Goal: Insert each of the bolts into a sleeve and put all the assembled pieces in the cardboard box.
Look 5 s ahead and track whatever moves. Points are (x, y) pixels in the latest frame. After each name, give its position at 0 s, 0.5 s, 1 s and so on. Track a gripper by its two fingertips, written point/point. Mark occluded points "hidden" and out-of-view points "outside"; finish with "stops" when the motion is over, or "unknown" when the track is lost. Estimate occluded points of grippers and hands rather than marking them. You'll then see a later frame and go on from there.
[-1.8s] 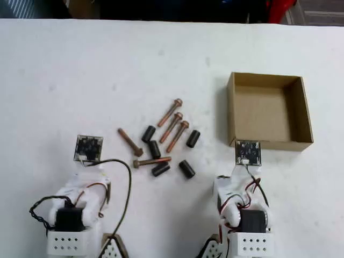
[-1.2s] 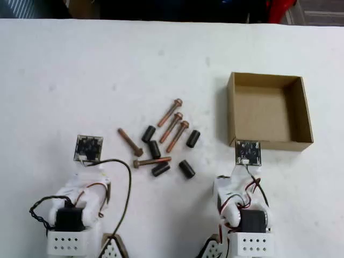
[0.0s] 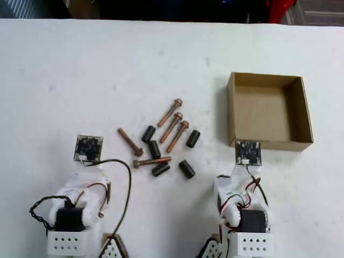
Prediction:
left gripper: (92, 177)/(97, 178) (92, 177)/(97, 178) (92, 177)/(97, 178) (93, 174)/(97, 175) (93, 171)/(97, 171) (90, 171)/(94, 171) (84, 174)/(89, 174) stops
right gripper: (234, 175)/(239, 175) (229, 159)/(233, 158) (226, 146)/(231, 145) (238, 139)/(243, 138) (241, 132)/(245, 130) (221, 136)/(226, 133) (197, 154)/(204, 149) (185, 167)/(195, 158) (181, 173)/(194, 163) stops

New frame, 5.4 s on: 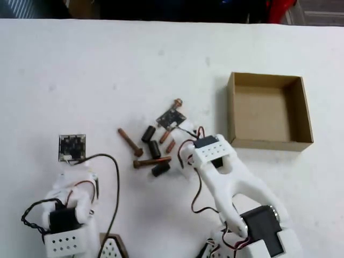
left gripper: (82, 175)/(87, 175) (82, 174)/(87, 175) (82, 174)/(87, 175) (82, 174)/(87, 174) (82, 173)/(87, 173) (83, 170)/(87, 171) (84, 161)/(88, 163) (86, 156)/(90, 159) (84, 148)/(88, 152) (106, 135)/(111, 139) (146, 120)/(153, 126)
right gripper: (183, 173)/(192, 166) (185, 163)/(194, 156) (187, 154)/(196, 147) (189, 149)/(198, 143) (195, 148)/(205, 142) (206, 145)/(216, 141) (212, 147)/(222, 143) (216, 147)/(226, 145) (218, 147)/(228, 145) (220, 147)/(231, 145) (225, 147)/(235, 145)

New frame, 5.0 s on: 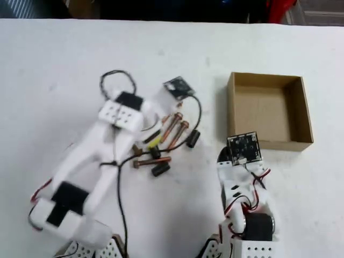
black sleeve: hidden hidden hidden hidden hidden hidden hidden hidden (207, 146) (180, 147) (171, 142)
copper bolt: (171, 127) (171, 127) (171, 127) (171, 127) hidden hidden hidden hidden (126, 110) hidden hidden
left gripper: (146, 120)/(153, 126) (162, 109)/(173, 117) (169, 114)/(180, 123) (172, 117)/(182, 125) (173, 118)/(180, 123) (174, 112)/(179, 116) (168, 103)/(173, 106) (155, 93)/(160, 97) (128, 99)/(133, 103) (117, 109)/(124, 112) (120, 106)/(127, 109)
right gripper: (225, 147)/(235, 145) (229, 146)/(239, 145) (229, 147)/(239, 146) (229, 148)/(239, 146) (229, 148)/(239, 147) (229, 148)/(239, 147) (224, 149)/(234, 147) (213, 150)/(224, 147) (201, 148)/(211, 144) (174, 149)/(185, 142) (164, 143)/(175, 136)

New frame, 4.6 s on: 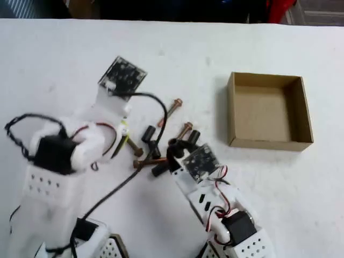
black sleeve: (175, 147) (170, 141) (165, 135) (165, 136) (165, 134) (164, 132) (165, 132) (165, 132) (165, 132) (165, 133) hidden
copper bolt: hidden hidden (130, 102) (130, 97) (135, 97) (143, 93) (151, 88) (157, 94) (158, 96) (161, 102) (163, 110)
left gripper: (116, 110)/(123, 112) (121, 105)/(128, 108) (125, 101)/(134, 104) (125, 95)/(136, 98) (130, 94)/(143, 98) (137, 90)/(151, 93) (145, 86)/(159, 88) (151, 92)/(165, 95) (152, 94)/(166, 97) (156, 100)/(169, 103) (159, 107)/(171, 111)
right gripper: (169, 148)/(180, 141) (163, 142)/(174, 135) (158, 136)/(169, 128) (157, 136)/(169, 129) (157, 134)/(169, 127) (157, 132)/(170, 125) (157, 131)/(170, 124) (157, 131)/(170, 124) (157, 131)/(170, 124) stops

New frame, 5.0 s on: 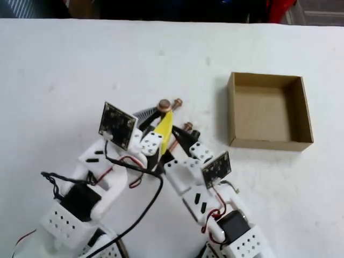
black sleeve: hidden hidden (163, 133) (163, 133) (171, 128) (179, 128) (184, 132) (212, 130) (245, 111) hidden hidden
copper bolt: (163, 110) (164, 111) (163, 115) (163, 124) (172, 125) (179, 125) (184, 129) (212, 128) (245, 110) (254, 102) (252, 105)
left gripper: (159, 107)/(171, 111) (159, 109)/(171, 112) (158, 112)/(170, 116) (159, 114)/(181, 124) (135, 96)/(148, 103) (112, 97)/(116, 98) (107, 118)/(110, 119) (107, 131)/(110, 132) (96, 135)/(100, 137) (91, 137)/(94, 138) (91, 138)/(94, 138)
right gripper: (156, 133)/(169, 126) (156, 134)/(169, 127) (156, 133)/(169, 126) (156, 132)/(170, 125) (164, 126)/(178, 121) (171, 125)/(186, 121) (176, 130)/(191, 126) (205, 128)/(219, 126) (237, 110)/(251, 109) (247, 100)/(261, 100) (247, 101)/(258, 101)

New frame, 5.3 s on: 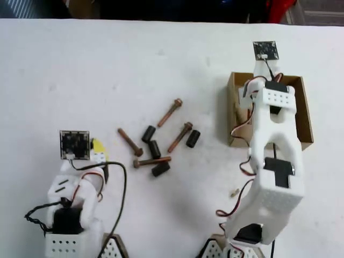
copper bolt: (250, 106) (246, 116) (246, 116) hidden hidden hidden (239, 115) stops
right gripper: (246, 102)/(256, 102) (240, 111)/(253, 110) (240, 108)/(257, 106) (229, 111)/(246, 109) (218, 116)/(234, 114) (205, 125)/(222, 124) (198, 133)/(214, 134) (193, 136)/(208, 139) (189, 134)/(204, 139) (186, 134)/(200, 139) (188, 135)/(200, 141)

